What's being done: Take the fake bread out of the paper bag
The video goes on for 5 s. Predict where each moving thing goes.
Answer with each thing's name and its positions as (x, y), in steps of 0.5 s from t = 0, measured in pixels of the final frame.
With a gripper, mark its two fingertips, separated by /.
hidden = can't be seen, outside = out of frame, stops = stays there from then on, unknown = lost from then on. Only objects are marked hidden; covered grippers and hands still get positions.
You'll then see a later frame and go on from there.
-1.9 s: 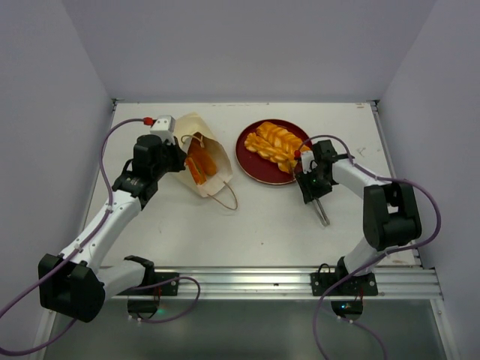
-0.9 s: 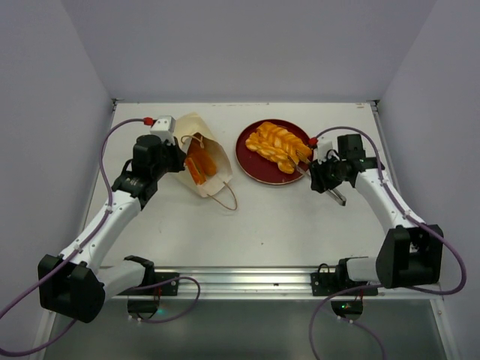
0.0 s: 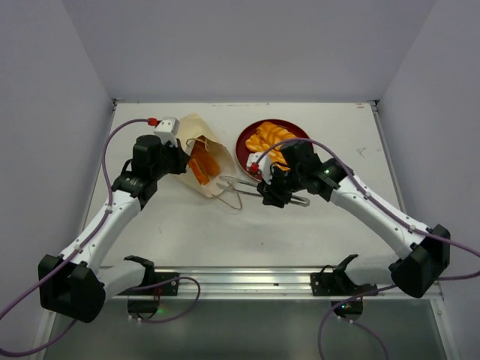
metal tongs: (263, 191) (240, 186) (229, 181) (227, 181) (238, 179) (254, 183) (270, 187) (290, 180) (289, 175) (283, 179) (263, 190)
triangular sandwich bread: (198, 170) (199, 172) (200, 173) (200, 173) (207, 168) (218, 170) (231, 174) (256, 168) (272, 168) (277, 163) (277, 163)
baguette loaf: (205, 160) (207, 160) (207, 161) (207, 161) (204, 162) (199, 163) (196, 162) (195, 161) (193, 164) (193, 167) (196, 167)
robot's right gripper: (264, 202)/(266, 193) (238, 192)/(244, 184) (227, 189)/(233, 182) (226, 189)/(228, 187) (239, 184)/(241, 182) (252, 197)/(254, 194) (272, 193)/(273, 190) (290, 189)/(292, 186) (289, 180)/(291, 178) (282, 185)/(284, 183) (264, 203)/(265, 197)

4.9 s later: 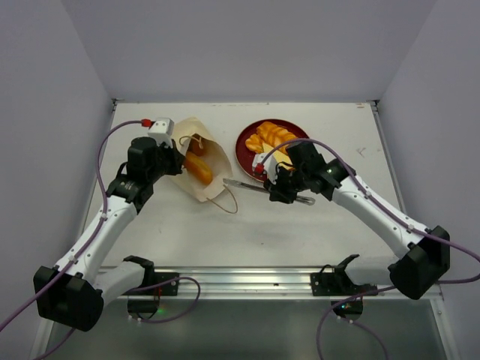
paper bag: (200, 159) (202, 160) (202, 160) (202, 160) (201, 160) (200, 158) (195, 155) (191, 152) (191, 151) (191, 154) (192, 157)
metal tongs: (269, 191) (250, 187) (241, 187) (236, 187) (244, 185) (257, 194) (282, 194) (304, 193) (320, 185) (321, 174) (320, 171)
baguette loaf: (195, 167) (198, 167) (198, 168) (198, 168) (199, 167) (203, 175) (221, 167) (247, 158) (272, 145) (283, 141) (282, 139)
small round orange bun: (197, 147) (198, 148) (198, 148) (198, 148) (197, 147) (194, 145) (192, 142) (190, 140) (189, 139) (189, 141) (189, 144)
robot's left gripper: (184, 156)/(184, 156) (187, 157)/(187, 157) (187, 159)/(187, 159) (187, 158)/(187, 158) (186, 159)/(186, 159) (183, 155)/(183, 155) (180, 149)/(180, 149) (178, 144)/(178, 144) (175, 145)/(175, 145) (174, 150)/(174, 150) (175, 155)/(175, 155)
robot's right gripper: (271, 198)/(272, 195) (250, 196)/(253, 185) (240, 195)/(245, 182) (239, 194)/(243, 184) (245, 189)/(246, 187) (259, 198)/(260, 196) (283, 200)/(284, 197) (303, 199)/(305, 197) (321, 190)/(322, 188) (319, 181)/(321, 180) (317, 179)/(324, 174)

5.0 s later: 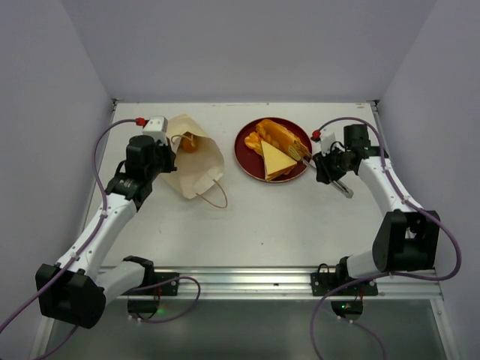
paper bag: (192, 157) (193, 156) (193, 157) (197, 157) (198, 158) (195, 160) (190, 164) (188, 166) stops
metal tongs: (320, 172) (321, 167) (316, 167) (286, 179) (251, 186) (247, 188) (266, 205) (279, 216) stops
small round orange bun: (189, 144) (189, 144) (189, 144) (192, 145) (194, 146) (192, 147) (189, 150) (187, 152) stops
robot's left gripper: (174, 154)/(174, 154) (176, 155)/(176, 155) (177, 155)/(177, 155) (183, 154)/(183, 154) (186, 158)/(186, 158) (177, 158)/(177, 158) (173, 162)/(173, 162) stops
robot's right gripper: (317, 179)/(323, 175) (316, 176)/(324, 170) (314, 176)/(322, 169) (281, 199)/(282, 192) (243, 190)/(246, 184) (265, 205)/(266, 199) (287, 233)/(288, 225) (285, 228)/(287, 211) (284, 228)/(287, 210) (284, 228)/(285, 210) (284, 224)/(285, 216)

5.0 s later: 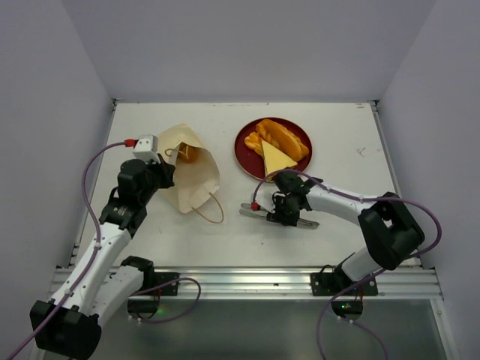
metal tongs: (278, 217) (282, 214) (279, 207) (271, 202) (263, 203) (245, 192) (227, 176) (222, 171) (219, 172) (217, 170) (214, 167)
robot's left gripper: (173, 166)/(173, 166) (172, 166)/(172, 166) (173, 167)/(173, 167) (174, 167)/(174, 167) (177, 167)/(177, 167) (179, 165)/(179, 165) (181, 160)/(181, 160) (181, 159)/(181, 159) (183, 160)/(183, 160) stops
robot's right gripper: (285, 224)/(285, 215) (287, 222)/(288, 221) (282, 206)/(283, 201) (276, 209)/(278, 202) (271, 210)/(272, 201) (243, 194)/(246, 188) (225, 177)/(229, 175) (218, 174)/(224, 173) (215, 178)/(223, 177) (212, 175)/(220, 174) (212, 172)/(220, 172)

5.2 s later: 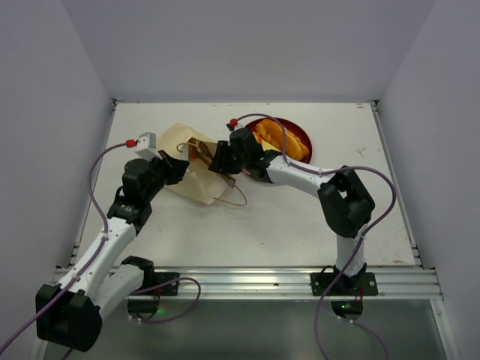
paper bag: (193, 163) (193, 163) (193, 163) (191, 161) (189, 160) (185, 159) (183, 160) (185, 161) (188, 168) (190, 174) (193, 179)
metal tongs: (213, 165) (213, 165) (214, 164) (228, 169) (245, 175) (271, 178) (294, 177) (288, 170) (284, 162) (284, 168) (286, 180)
small round orange bun: (192, 152) (193, 152) (193, 151) (197, 157) (203, 162) (223, 164) (250, 160) (251, 162) (250, 154) stops
robot's left gripper: (187, 161)/(187, 161) (190, 163)/(190, 163) (190, 162)/(190, 162) (184, 161)/(184, 161) (183, 159)/(183, 159) (178, 156)/(178, 156) (173, 157)/(173, 157) (170, 157)/(170, 157) (172, 165)/(172, 165) (176, 171)/(176, 171) (181, 182)/(181, 182)
robot's right gripper: (210, 168)/(218, 169) (210, 171)/(217, 171) (213, 168)/(217, 169) (224, 164)/(227, 164) (245, 179)/(248, 178) (269, 188)/(272, 185) (293, 182)/(296, 180) (286, 174)/(289, 173) (281, 168)/(287, 165) (279, 162)/(286, 158) (287, 185)/(290, 177)

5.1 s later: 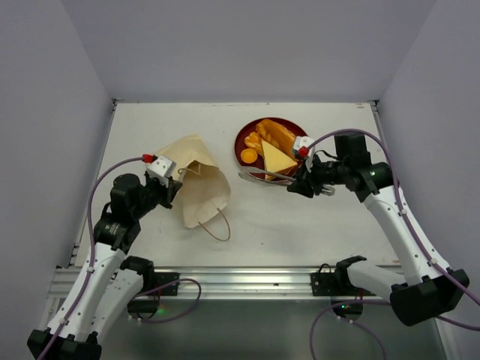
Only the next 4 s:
paper bag: (193, 180) (197, 176) (201, 171) (202, 171) (203, 173) (202, 172) (203, 169) stops
metal tongs: (286, 182) (282, 200) (268, 200) (257, 192) (248, 190) (247, 191) (248, 191) (244, 192) (239, 193)
robot's left gripper: (181, 183)/(181, 183) (189, 180)/(189, 180) (202, 182)/(202, 182) (202, 175)/(202, 175) (199, 175)/(199, 175) (203, 178)/(203, 178) (192, 175)/(205, 174) (169, 169)/(193, 169) (159, 149)/(181, 148)
robot's right gripper: (288, 188)/(290, 180) (289, 211)/(289, 202) (267, 203)/(270, 198) (254, 196)/(259, 193) (247, 193)/(253, 193) (244, 191)/(251, 193) (246, 194)/(253, 195) (243, 196)/(249, 199) (236, 196)/(241, 199)

